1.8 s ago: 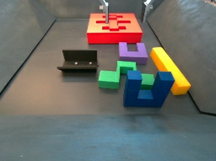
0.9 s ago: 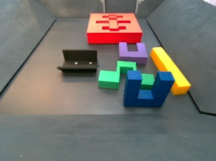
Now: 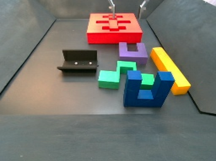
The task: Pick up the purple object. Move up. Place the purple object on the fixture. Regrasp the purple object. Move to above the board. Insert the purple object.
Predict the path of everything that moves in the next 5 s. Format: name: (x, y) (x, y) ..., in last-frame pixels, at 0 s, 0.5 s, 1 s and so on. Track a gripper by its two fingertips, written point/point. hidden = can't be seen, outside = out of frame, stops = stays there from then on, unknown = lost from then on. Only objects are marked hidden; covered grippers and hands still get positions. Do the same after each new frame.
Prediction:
purple U-shaped block: (133, 53) (133, 53) (133, 53) (133, 53) (133, 53) (133, 53) (133, 53) (136, 53) (137, 52) (136, 51) (137, 46)
gripper: (113, 17)/(137, 18) (114, 27)/(136, 29) (111, 31)/(133, 33) (111, 32)/(133, 33) (108, 34)/(130, 35) (109, 43)/(129, 43) (113, 45)/(133, 45) (120, 47)/(129, 47) (120, 46)/(129, 46) stops

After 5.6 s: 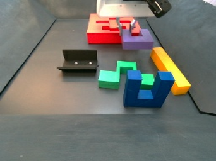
purple U-shaped block: (137, 40) (124, 28) (110, 13) (97, 6) (89, 8) (86, 10) (81, 19) (77, 29) (76, 36) (75, 44) (76, 50)
gripper: (119, 34)/(129, 33) (106, 21)/(116, 21) (93, 3)/(104, 3) outside outside outside (62, 12)/(73, 11) (57, 17)/(69, 15) (55, 26)/(67, 25) (56, 34)/(68, 34) (55, 40)/(75, 40)

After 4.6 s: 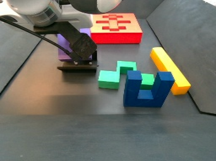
purple U-shaped block: (75, 45) (76, 51) stops
gripper: (56, 34)/(68, 34) (52, 40)/(77, 40) (43, 26)/(70, 25) (41, 28)/(68, 28) (39, 31)/(66, 29) (38, 32)/(65, 30) (38, 30)/(66, 28) (43, 32)/(71, 31) (46, 33)/(72, 32) (52, 41)/(76, 41) (53, 45)/(77, 46)

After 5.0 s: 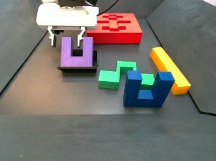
purple U-shaped block: (77, 52) (74, 52) (76, 52) (74, 51) (69, 26) hidden hidden hidden hidden hidden hidden
gripper: (53, 45)/(77, 46) (59, 44)/(69, 45) (60, 45)/(71, 45) (58, 44)/(69, 44) (50, 19)/(63, 19) outside outside outside outside outside outside

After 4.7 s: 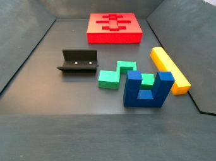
purple U-shaped block: hidden hidden hidden (110, 0) (111, 2) (111, 4) (111, 5) (110, 5) (111, 6) (112, 6) (113, 7)

